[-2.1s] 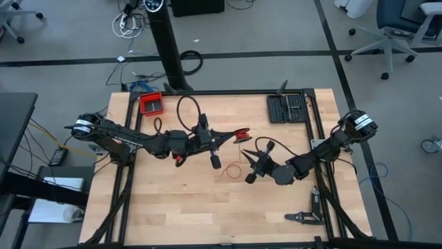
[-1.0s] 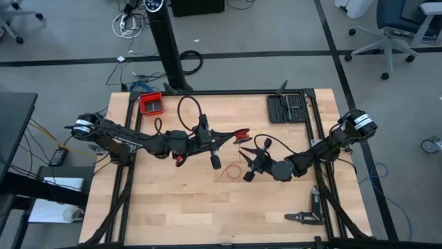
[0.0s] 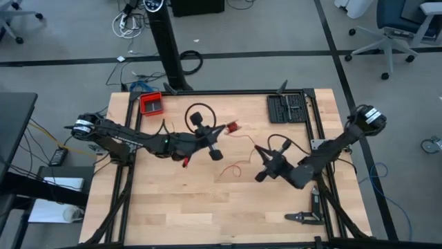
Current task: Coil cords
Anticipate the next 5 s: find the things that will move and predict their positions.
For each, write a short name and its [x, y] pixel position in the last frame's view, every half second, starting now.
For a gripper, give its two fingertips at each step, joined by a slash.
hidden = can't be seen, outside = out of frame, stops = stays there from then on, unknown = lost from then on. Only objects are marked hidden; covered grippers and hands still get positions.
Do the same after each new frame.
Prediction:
red wire spool: [233, 127] [234, 126] [235, 131] [232, 132] [223, 119] [221, 114] [228, 120] [231, 126] [222, 121] [215, 114] [217, 109]
thin red wire: [240, 158] [236, 161] [241, 157] [248, 156] [249, 165] [246, 172] [249, 175] [255, 173] [254, 169] [256, 167] [249, 174]
robot's left gripper: [225, 126]/[225, 126] [225, 123]/[225, 123] [229, 131]/[229, 131] [223, 134]/[223, 134] [209, 116]/[209, 116] [216, 116]/[216, 116] [219, 117]/[219, 117] [228, 135]/[228, 135] [217, 126]/[217, 126] [208, 115]/[208, 115] [209, 111]/[209, 111]
robot's right gripper: [256, 146]/[256, 146] [244, 160]/[244, 160] [251, 150]/[251, 150] [269, 136]/[269, 136] [263, 165]/[263, 165] [254, 180]/[254, 180] [251, 178]/[251, 178] [268, 145]/[268, 145] [273, 138]/[273, 138] [270, 175]/[270, 175] [259, 187]/[259, 187]

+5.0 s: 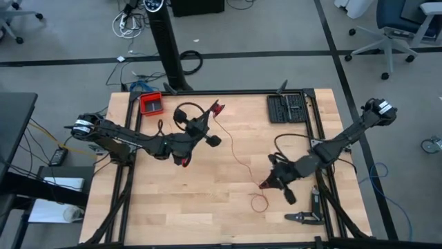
red wire spool: [217, 109] [233, 125] [228, 143] [222, 155] [216, 139] [220, 118] [224, 117] [228, 115] [233, 120] [238, 127] [241, 131]
thin red wire: [249, 174] [256, 178] [258, 170] [259, 162] [258, 158] [256, 159] [253, 163] [251, 167] [251, 169] [252, 171] [253, 174]
robot's left gripper: [209, 111]/[209, 111] [227, 127]/[227, 127] [230, 158]/[230, 158] [216, 148]/[216, 148] [210, 135]/[210, 135] [214, 115]/[214, 115] [213, 111]/[213, 111] [220, 115]/[221, 115] [223, 119]/[223, 119] [230, 127]/[230, 127] [232, 130]/[233, 130]
robot's right gripper: [259, 187]/[259, 187] [264, 164]/[264, 164] [279, 141]/[279, 141] [280, 133]/[280, 133] [280, 136]/[280, 136] [273, 164]/[273, 164] [261, 186]/[261, 186] [253, 162]/[254, 159] [264, 154]/[266, 150] [255, 152]/[257, 146] [250, 150]/[252, 144]

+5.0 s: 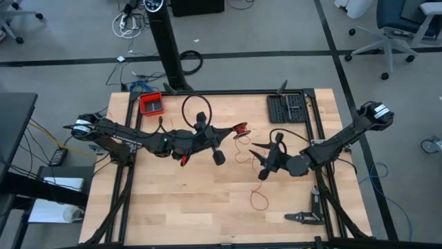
red wire spool: [241, 131] [241, 131] [242, 132] [244, 133] [241, 133] [232, 125] [231, 120] [231, 120] [229, 125] [227, 128] [226, 119]
robot's left gripper: [232, 130]/[233, 130] [233, 130]/[233, 130] [234, 131]/[234, 132] [236, 133]/[236, 133] [233, 132]/[233, 133] [223, 123]/[223, 123] [223, 119]/[224, 120] [229, 124]/[229, 124] [230, 135]/[230, 136] [218, 124]/[218, 124] [215, 115]/[215, 115]
robot's right gripper: [250, 150]/[252, 144] [247, 147]/[250, 142] [248, 144]/[249, 141] [249, 144]/[249, 143] [263, 135]/[263, 134] [266, 147]/[266, 147] [247, 169]/[247, 169] [240, 161]/[240, 161] [262, 140]/[262, 140] [270, 138]/[270, 138] [273, 182]/[273, 182]

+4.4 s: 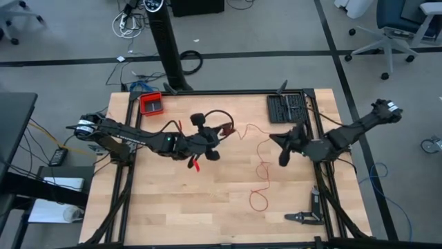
red wire spool: [227, 129] [226, 121] [228, 116] [235, 131] [227, 135] [219, 120] [222, 115] [224, 111] [242, 136] [230, 142] [222, 125]
thin red wire: [259, 167] [258, 175] [258, 182] [262, 178] [264, 171] [261, 171] [256, 173] [252, 174] [264, 174] [260, 169] [258, 171]
robot's left gripper: [220, 127]/[220, 127] [214, 116]/[214, 116] [221, 116]/[221, 117] [233, 135]/[233, 135] [218, 131]/[218, 131] [211, 116]/[212, 116] [215, 111]/[215, 111] [218, 113]/[218, 113] [235, 136]/[235, 136] [224, 137]/[224, 137] [216, 124]/[216, 124]
robot's right gripper: [270, 136]/[270, 136] [274, 175]/[274, 175] [253, 180]/[253, 180] [256, 152]/[257, 152] [272, 132]/[272, 132] [273, 163]/[273, 162] [262, 182]/[262, 182] [250, 177]/[250, 177] [265, 148]/[265, 148] [274, 132]/[274, 132] [269, 146]/[269, 146]

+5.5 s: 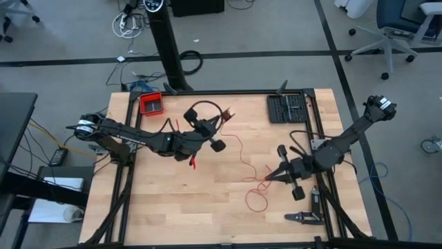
red wire spool: [227, 116] [230, 133] [228, 140] [220, 117] [225, 115] [228, 141] [224, 138] [216, 117] [213, 114] [213, 124] [213, 133]
thin red wire: [253, 176] [257, 171] [260, 166] [255, 171] [252, 173] [258, 171] [259, 172] [257, 176] [257, 175] [260, 172] [262, 169]
robot's left gripper: [219, 116]/[219, 116] [227, 123]/[227, 124] [222, 138]/[222, 138] [214, 116]/[214, 116] [222, 115]/[222, 115] [233, 151]/[233, 151] [212, 124]/[212, 125] [206, 114]/[206, 115] [219, 113]/[219, 113] [231, 143]/[231, 143] [210, 130]/[210, 130]
robot's right gripper: [265, 179]/[265, 179] [256, 161]/[256, 161] [267, 138]/[267, 138] [265, 166]/[265, 166] [252, 171]/[252, 170] [271, 143]/[271, 142] [272, 135]/[272, 134] [275, 177]/[275, 176] [256, 181]/[256, 181] [267, 147]/[267, 146] [271, 136]/[271, 136]

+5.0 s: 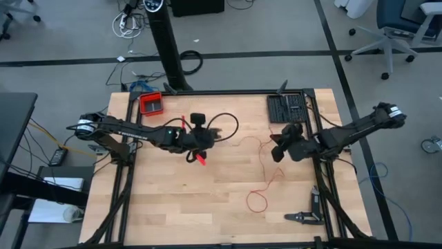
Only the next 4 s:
red wire spool: [213, 133] [216, 120] [225, 116] [225, 120] [216, 125] [220, 118] [230, 114] [235, 126] [240, 137]
thin red wire: [262, 169] [258, 178] [256, 182] [258, 177] [260, 168] [256, 171] [251, 175] [257, 174] [263, 172]
robot's left gripper: [210, 130]/[210, 130] [208, 117]/[208, 117] [220, 114]/[220, 114] [227, 136]/[227, 137] [212, 128]/[212, 128] [212, 114]/[212, 114] [223, 116]/[223, 116] [224, 117]/[224, 117] [234, 135]/[234, 136]
robot's right gripper: [271, 136]/[271, 136] [271, 178]/[271, 178] [253, 185]/[253, 185] [256, 156]/[256, 155] [262, 140]/[263, 140] [264, 177]/[263, 176] [246, 177]/[246, 177] [245, 178]/[245, 178] [260, 146]/[261, 145]

